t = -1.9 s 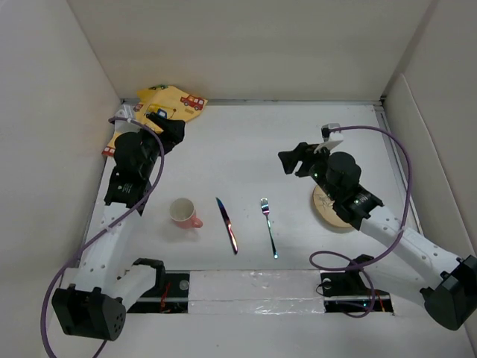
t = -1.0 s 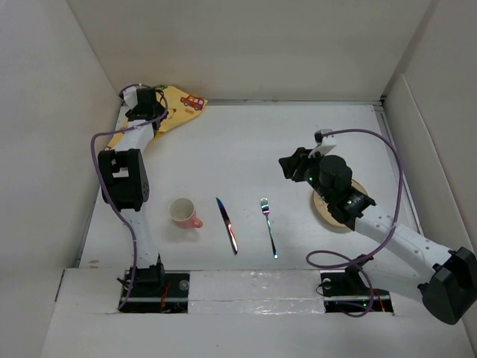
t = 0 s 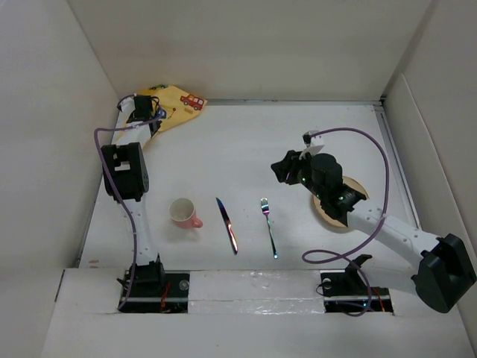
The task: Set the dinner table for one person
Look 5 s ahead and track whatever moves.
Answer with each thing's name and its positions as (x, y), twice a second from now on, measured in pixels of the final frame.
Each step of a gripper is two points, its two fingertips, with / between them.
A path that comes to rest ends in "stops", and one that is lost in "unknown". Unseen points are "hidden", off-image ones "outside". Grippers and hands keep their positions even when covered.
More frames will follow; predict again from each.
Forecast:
yellow car-print placemat: (160, 113) (206, 125) (234, 114) (261, 114) (254, 122) (247, 126) (248, 127) (245, 123) (237, 124) (235, 128) (235, 128)
robot's left gripper: (153, 129)/(154, 128) (214, 97)/(216, 96) (246, 85)/(248, 85) (258, 80)/(260, 81) (245, 97)/(246, 97) (228, 105)/(230, 106) (223, 105)/(225, 106) (211, 84)/(213, 84) (208, 125)/(225, 126) (192, 127)/(195, 126) (181, 154)/(192, 151)
robot's right gripper: (271, 164)/(280, 163) (274, 165)/(278, 165) (281, 159)/(283, 159) (279, 159)/(288, 159) (278, 157)/(299, 158) (260, 160)/(277, 160) (269, 150)/(269, 150) (294, 77)/(294, 77) (290, 103)/(303, 106) (260, 144)/(260, 144) (258, 154)/(258, 154)

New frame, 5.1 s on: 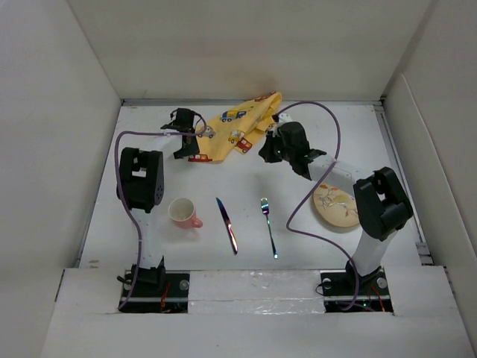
yellow car-print placemat: (235, 128) (235, 128) (235, 128) (235, 128) (235, 128) (235, 128) (236, 129) (240, 134) (238, 143) (221, 156) (213, 166)
robot's left gripper: (182, 156)/(192, 154) (186, 157)/(194, 155) (189, 157)/(191, 157) (190, 148)/(192, 147) (187, 155)/(200, 153) (188, 163)/(196, 162) (192, 162)/(194, 161) (188, 145)/(190, 144) (169, 104)/(171, 103) (168, 97)/(170, 96) (167, 125)/(169, 124)
robot's right gripper: (258, 153)/(258, 153) (262, 151)/(262, 151) (264, 151)/(264, 151) (252, 156)/(259, 156) (243, 152)/(252, 152) (245, 149)/(250, 149) (253, 152)/(253, 152) (269, 149)/(269, 149) (333, 113)/(333, 113) (308, 123)/(308, 123) (264, 185)/(273, 183)

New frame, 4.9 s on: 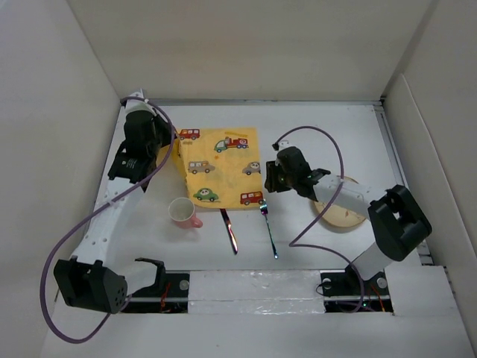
yellow car-print placemat: (213, 166) (213, 166) (213, 166) (215, 164) (225, 141) (244, 127) (248, 121) (252, 128) (255, 135) (255, 142) (254, 145)
robot's left gripper: (168, 126)/(170, 125) (170, 129)/(172, 128) (171, 128)/(173, 127) (171, 128)/(174, 127) (153, 84)/(156, 82) (162, 77)/(164, 76) (165, 91)/(167, 90) (190, 153)/(192, 152) (184, 163)/(186, 162) (181, 170)/(183, 169) (177, 176)/(187, 171)
robot's right gripper: (266, 185)/(274, 184) (261, 186)/(270, 187) (256, 187)/(261, 188) (260, 183)/(260, 183) (298, 105)/(298, 105) (320, 77)/(320, 77) (319, 91)/(319, 91) (318, 140)/(318, 140) (328, 145)/(328, 145) (325, 161)/(325, 161) (326, 159)/(326, 159)

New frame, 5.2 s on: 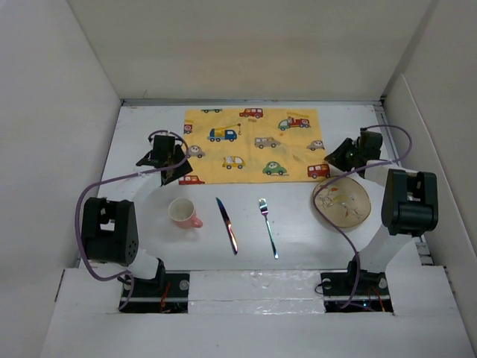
beige decorated plate: (341, 201) (341, 201) (341, 201) (341, 201) (343, 194) (345, 172) (320, 149) (260, 141) (249, 134) (248, 139) (248, 143)
robot's left gripper: (174, 176)/(188, 169) (186, 134)/(189, 134) (193, 176)/(202, 180) (176, 190)/(188, 198) (173, 191)/(185, 199) (172, 191)/(184, 197) (183, 183)/(194, 187) (180, 166)/(192, 166) (172, 168)/(184, 166) stops
robot's right gripper: (324, 158)/(327, 161) (338, 145)/(338, 145) (362, 184)/(372, 198) (364, 203)/(370, 220) (357, 213)/(359, 220) (370, 199)/(370, 201) (340, 153)/(340, 153) (278, 135)/(278, 135) (269, 130)/(269, 131) (268, 142)/(270, 143) (271, 136)/(280, 143)

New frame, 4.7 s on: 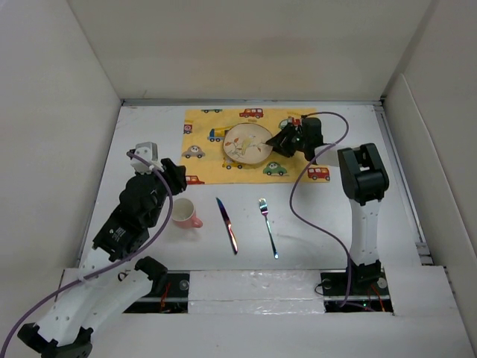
pink mug: (184, 213) (184, 213) (184, 213) (185, 213) (201, 191) (274, 110) (311, 110) stops
robot's left gripper: (171, 168)/(183, 166) (168, 167)/(170, 166) (156, 166)/(169, 163) (156, 166)/(170, 163) (155, 167)/(169, 164) (154, 167)/(173, 163) (154, 167)/(174, 163) (154, 167)/(174, 163) (155, 167)/(175, 164) (164, 166)/(166, 166) (164, 166)/(168, 165)
robot's right gripper: (266, 143)/(271, 148) (278, 131)/(278, 131) (211, 220)/(220, 208) (191, 230)/(199, 220) (198, 212)/(200, 210) (287, 118)/(289, 118) (308, 118)/(310, 119) (307, 119)/(309, 120) (305, 113)/(320, 116) (263, 156)/(263, 156) (262, 222)/(272, 219)

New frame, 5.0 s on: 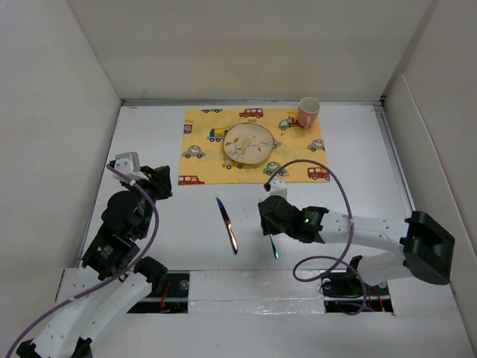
iridescent fork: (269, 227) (269, 226) (237, 185) (206, 152) (209, 148) stops
robot's right gripper: (262, 224)/(272, 221) (268, 227)/(268, 227) (240, 188)/(240, 188) (204, 146)/(204, 146) (209, 145)/(209, 145) (212, 150)/(212, 150) (210, 151)/(219, 151) (220, 178)/(220, 178) (225, 250)/(237, 241) (226, 231)/(235, 226) (223, 230)/(228, 227)

